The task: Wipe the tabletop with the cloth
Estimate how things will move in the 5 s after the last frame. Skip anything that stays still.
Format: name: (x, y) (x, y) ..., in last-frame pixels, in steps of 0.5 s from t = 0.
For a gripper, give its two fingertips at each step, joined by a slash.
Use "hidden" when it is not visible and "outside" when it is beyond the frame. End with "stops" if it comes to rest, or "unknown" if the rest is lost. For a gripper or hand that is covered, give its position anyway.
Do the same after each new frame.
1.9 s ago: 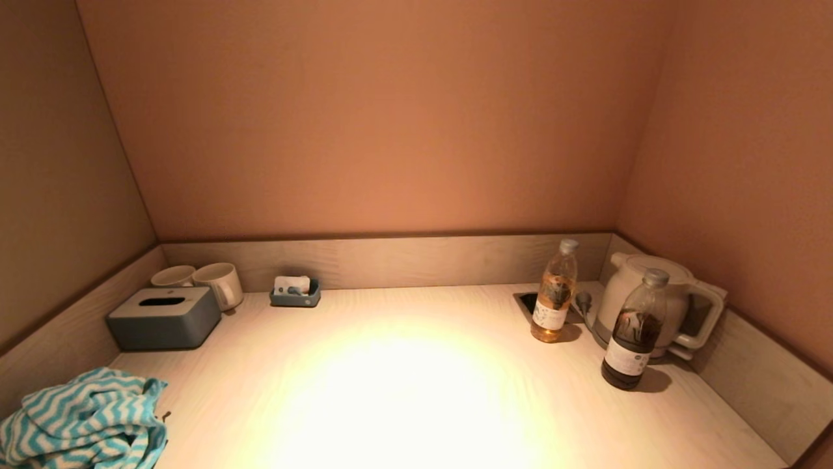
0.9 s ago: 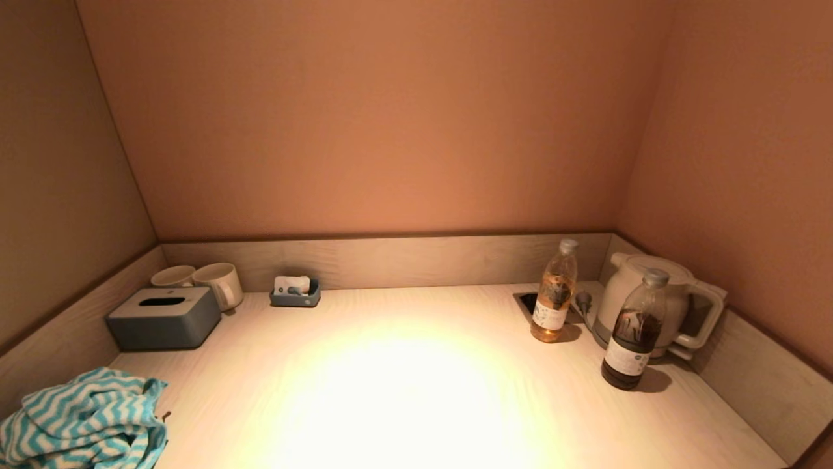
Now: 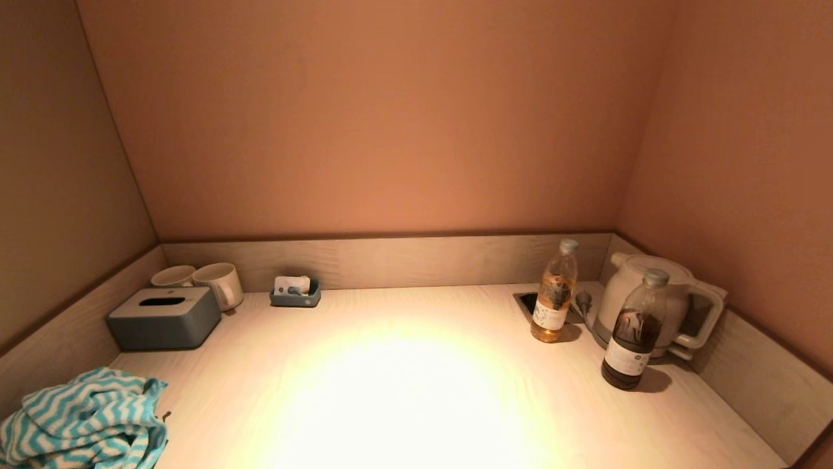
robot's left gripper: outside outside (65, 399)/(68, 397) (80, 412)/(82, 410) (72, 409)/(75, 407) (71, 396)/(81, 391) (63, 392)/(117, 368) (63, 409)/(133, 376) (75, 416)/(147, 380) (81, 421)/(154, 384) (101, 414)/(145, 392)

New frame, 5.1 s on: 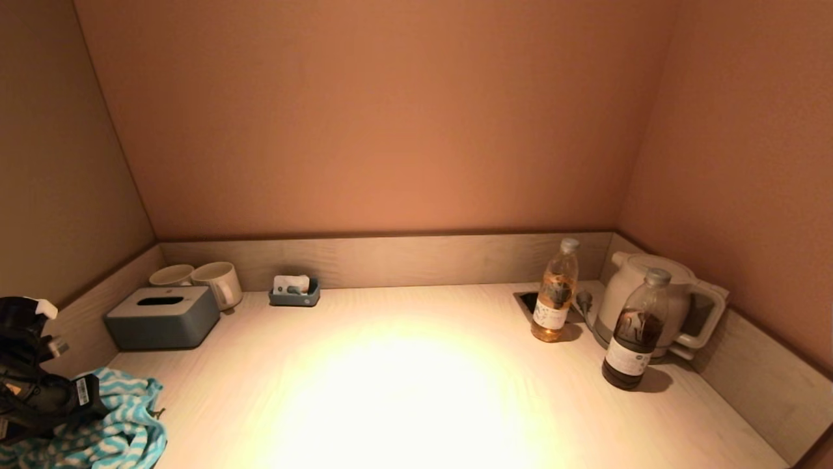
blue and white zigzag cloth: (83, 425) (84, 416) (85, 407) (122, 385) (182, 354) (242, 323) (287, 338) (324, 377) (358, 407) (372, 407) (370, 399)
robot's left gripper: (108, 409)/(142, 392) (125, 402)/(128, 401) (121, 368)/(124, 367) (137, 285)/(140, 283) (170, 217)/(173, 216) (270, 220)/(272, 219) (343, 255)/(346, 255) (375, 310)/(377, 311) (388, 345)/(390, 346) (410, 332)/(412, 333) (400, 330)/(402, 331)

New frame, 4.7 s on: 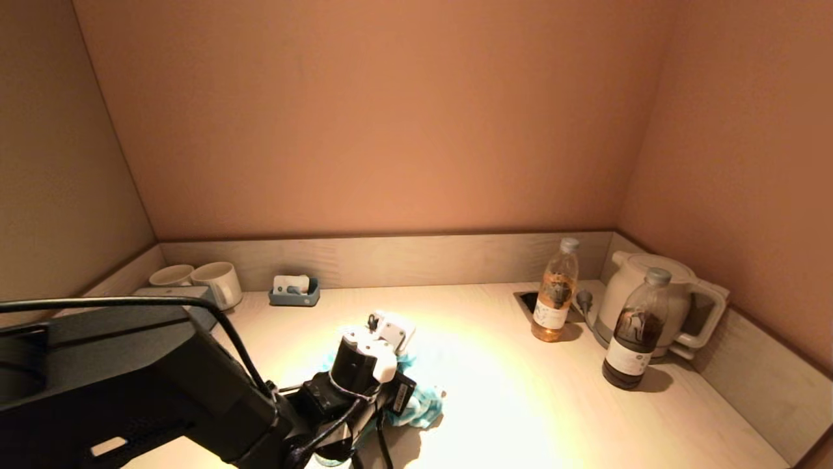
blue and white zigzag cloth: (375, 403) (366, 395) (352, 403) (370, 411) (374, 414) (364, 416) (335, 414) (331, 418) (348, 425) (346, 413) (314, 410)
robot's left gripper: (409, 331)/(412, 332) (389, 340)/(391, 341) (369, 354)/(372, 355) (421, 384)/(424, 385) (448, 364)/(450, 365) (424, 361)/(426, 361) (380, 362)/(382, 362) (365, 382)/(367, 382) (427, 400)/(430, 401) (406, 350)/(408, 350) (359, 358)/(361, 357)

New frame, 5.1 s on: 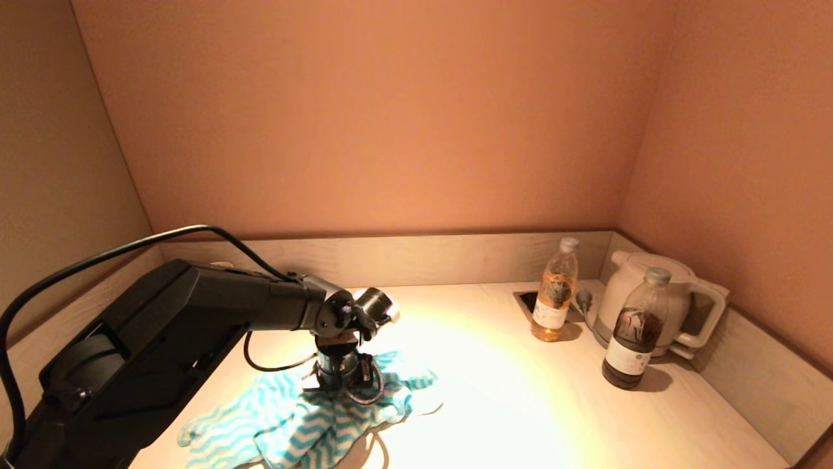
blue and white zigzag cloth: (305, 410) (336, 424) (350, 430) (336, 424) (322, 418) (267, 399) (214, 382) (175, 377) (122, 377) (87, 381) (78, 394)
robot's left gripper: (354, 366)/(357, 366) (413, 404)/(416, 404) (436, 388)/(439, 389) (400, 358)/(403, 358) (371, 342)/(373, 342) (282, 320)/(285, 319) (226, 296)/(229, 295) (187, 286)/(190, 284) (119, 300)/(123, 299) (93, 294)/(97, 293) (72, 324)/(75, 323)

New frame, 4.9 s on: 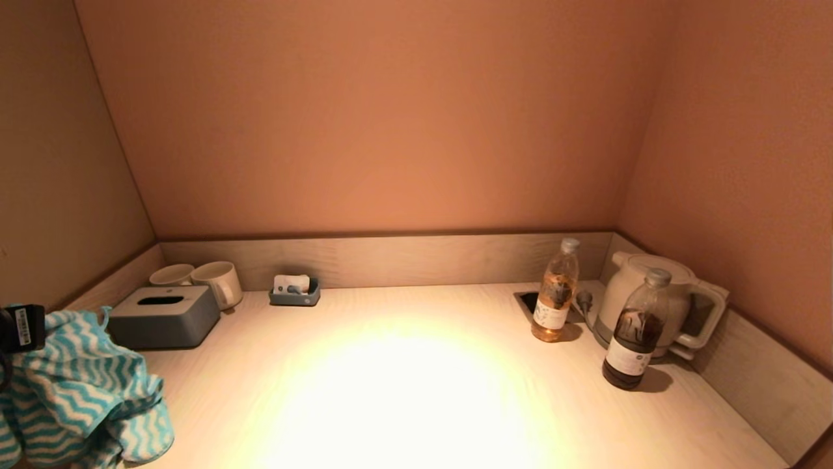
blue and white zigzag cloth: (78, 392) (80, 406) (82, 410) (82, 412) (82, 414) (82, 411) (83, 412) stops
robot's left gripper: (74, 317)/(78, 316) (74, 339)/(77, 338) (87, 354)/(90, 353) (95, 352)/(98, 351) (90, 358)/(114, 354) (69, 345)/(123, 336) (59, 362)/(127, 350) (60, 389)/(132, 366) (46, 396)/(123, 355) (29, 398)/(108, 354) (42, 352)/(45, 351)

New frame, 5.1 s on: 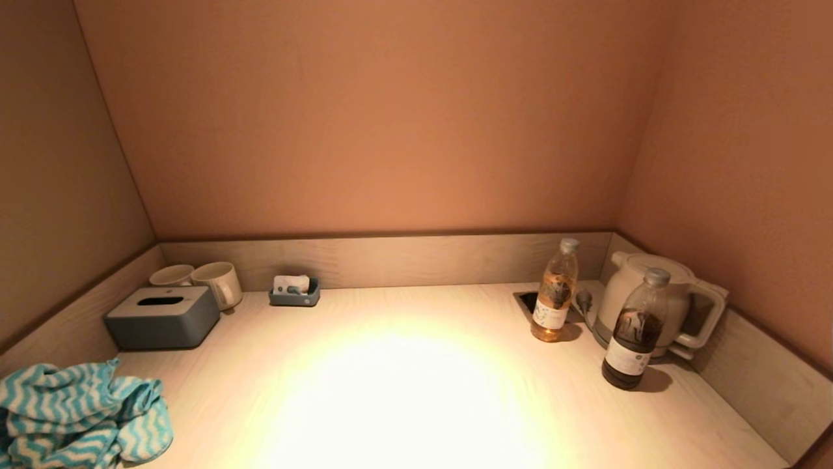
robot's left gripper: (33, 351)/(36, 350) (4, 341)/(7, 340) outside outside outside outside outside outside outside outside outside

